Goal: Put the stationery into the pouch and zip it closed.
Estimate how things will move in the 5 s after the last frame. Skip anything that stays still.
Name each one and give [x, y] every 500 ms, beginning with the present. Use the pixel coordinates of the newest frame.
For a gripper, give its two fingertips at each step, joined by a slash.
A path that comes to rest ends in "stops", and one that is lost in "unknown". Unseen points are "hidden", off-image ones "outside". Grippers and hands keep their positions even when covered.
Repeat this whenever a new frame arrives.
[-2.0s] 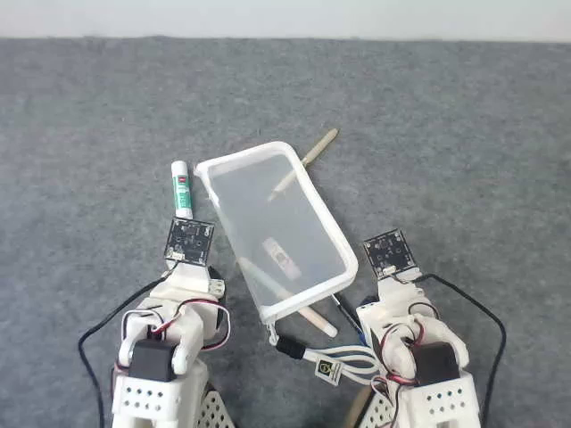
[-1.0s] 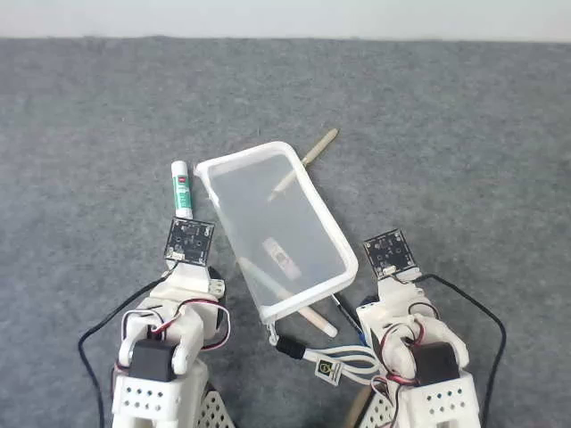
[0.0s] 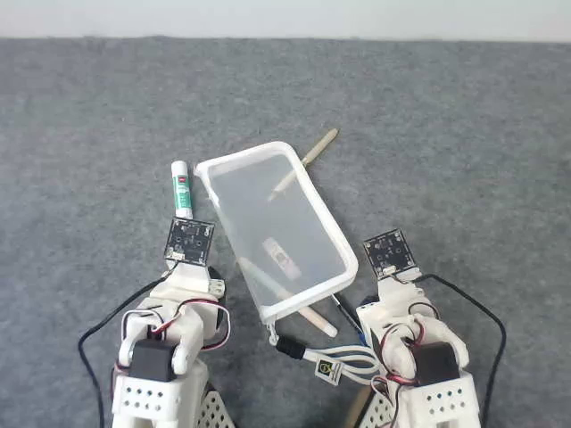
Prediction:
left gripper: [201, 265]/[208, 267] [201, 267]/[208, 269] [189, 271]/[197, 273] [178, 274]/[185, 276] [173, 274]/[180, 276] [170, 273]/[177, 275] stops
right gripper: [369, 296]/[377, 294] [369, 296]/[377, 294] [382, 279]/[389, 278] [394, 263]/[401, 261] [371, 267]/[380, 262] [340, 276]/[352, 267] [309, 285]/[323, 272] [303, 301]/[321, 279] [297, 317]/[318, 286] [296, 327]/[321, 293] [305, 312]/[332, 285]

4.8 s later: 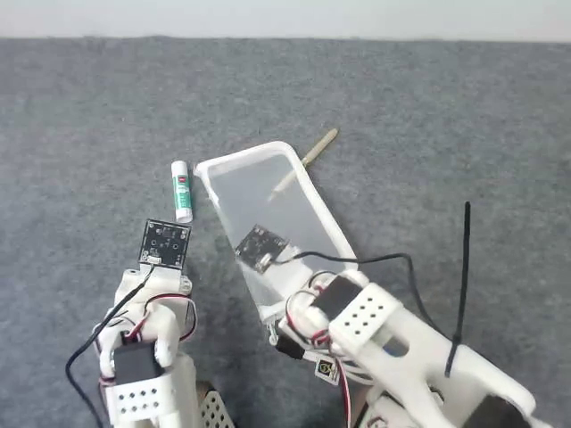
translucent white zipper pouch: [275, 230] [267, 204] [267, 204] [267, 204] [267, 204] [267, 204] [267, 204] [263, 201] [258, 191] [254, 183] [256, 180]
left gripper: [167, 273]/[174, 274] [167, 273]/[174, 274] [167, 273]/[174, 274] [153, 273]/[161, 274] [140, 274]/[147, 274] [137, 274]/[145, 274] [137, 274]/[145, 274] [137, 274]/[145, 274] [123, 252]/[161, 245] [119, 234]/[183, 223] [162, 227]/[227, 227]
right gripper: [299, 327]/[328, 296] [315, 290]/[337, 269] [305, 302]/[333, 276] [300, 315]/[325, 284] [295, 327]/[318, 293] [295, 325]/[319, 292] [299, 311]/[313, 289] [299, 291]/[304, 285] [278, 264]/[284, 259] [261, 242]/[267, 236] [259, 237]/[265, 231]

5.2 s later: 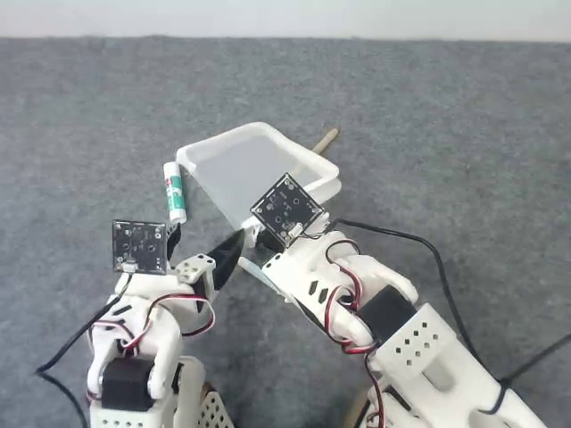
translucent white zipper pouch: [257, 179] [255, 175] [253, 171] [246, 170] [232, 173] [225, 175] stops
left gripper: [179, 224]/[244, 228] [178, 221]/[243, 225] [177, 218]/[241, 222] [176, 216]/[216, 215] [174, 217]/[186, 218] [165, 217]/[171, 218] [163, 218]/[169, 218] [163, 217]/[168, 218] [163, 218]/[168, 220] stops
right gripper: [258, 235]/[264, 229] [256, 233]/[263, 228] [255, 232]/[261, 226] [254, 230]/[260, 225] [273, 221]/[286, 214] [257, 252]/[285, 224] [236, 267]/[263, 232] [226, 257]/[250, 228] [225, 250]/[240, 232] [232, 250]/[239, 244] [258, 238]/[264, 232]

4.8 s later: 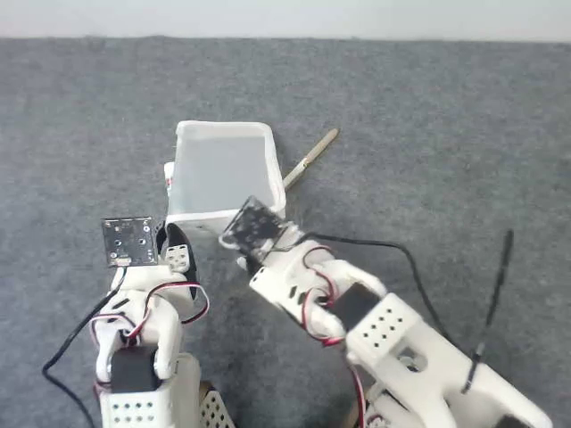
translucent white zipper pouch: [226, 177] [229, 179] [229, 180] [240, 189] [246, 197] [239, 202] [237, 211] [236, 211] [230, 211] [213, 210] [213, 210]
left gripper: [164, 221]/[170, 223] [164, 221]/[170, 222] [164, 221]/[170, 222] [164, 218]/[196, 227] [165, 215]/[209, 228] [172, 216]/[179, 220] [172, 223]/[178, 225] [172, 223]/[178, 225] [167, 224]/[173, 226] [150, 225]/[156, 226] [150, 225]/[156, 226]
right gripper: [244, 247]/[251, 241] [278, 224]/[285, 218] [311, 218]/[318, 212] [310, 226]/[316, 221] [308, 235]/[314, 229] [307, 236]/[314, 231] [313, 227]/[327, 220] [319, 234]/[363, 213] [319, 235]/[385, 204] [302, 208]/[357, 186] [291, 180]/[343, 165]

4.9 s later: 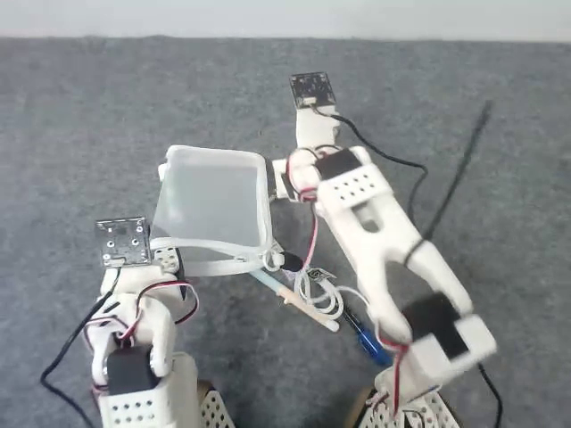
beige pen: [303, 165] [305, 166] [306, 167] [307, 179] [313, 188] [316, 194] [312, 198] [309, 201] stops
right gripper: [290, 181]/[344, 166] [294, 174]/[340, 164] [297, 167]/[336, 162] [302, 173]/[319, 171] [307, 184]/[319, 181] [310, 190]/[321, 187] [302, 192]/[319, 185] [298, 195]/[321, 186] [297, 191]/[319, 183] [298, 188]/[313, 181] [298, 186]/[308, 182]

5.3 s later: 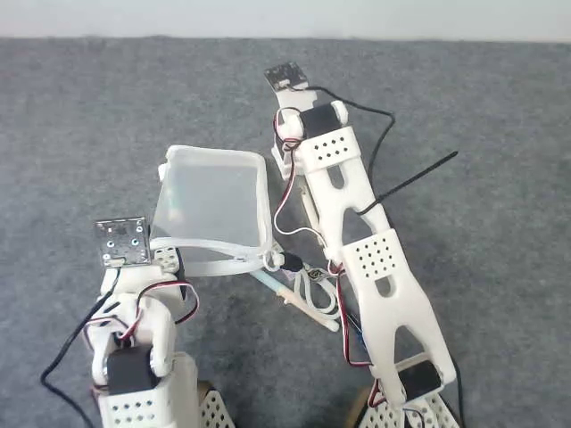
translucent white zipper pouch: [213, 210] [213, 210] [213, 210] [213, 210] [210, 210] [203, 205] [212, 199] [226, 192] [239, 185] [241, 177] [243, 170]
beige pen: [306, 197] [297, 187] [285, 211] [271, 244] [275, 252] [267, 235] [258, 206] [250, 176] [242, 146] [244, 158] [247, 169]
left gripper: [150, 225]/[156, 226] [150, 225]/[156, 226] [150, 225]/[156, 226] [150, 225]/[156, 226] [147, 220]/[153, 221] [141, 208]/[148, 210] [150, 199]/[157, 201] [163, 192]/[170, 193] [176, 185]/[183, 185] [178, 181]/[186, 181] [181, 177]/[188, 177]
right gripper: [296, 183]/[306, 178] [287, 169]/[297, 166] [270, 189]/[281, 185] [251, 217]/[263, 211] [251, 223]/[267, 213] [247, 206]/[264, 196] [241, 182]/[259, 173] [234, 159]/[254, 149] [228, 135]/[249, 126] [231, 150]/[250, 140] [234, 165]/[252, 154]

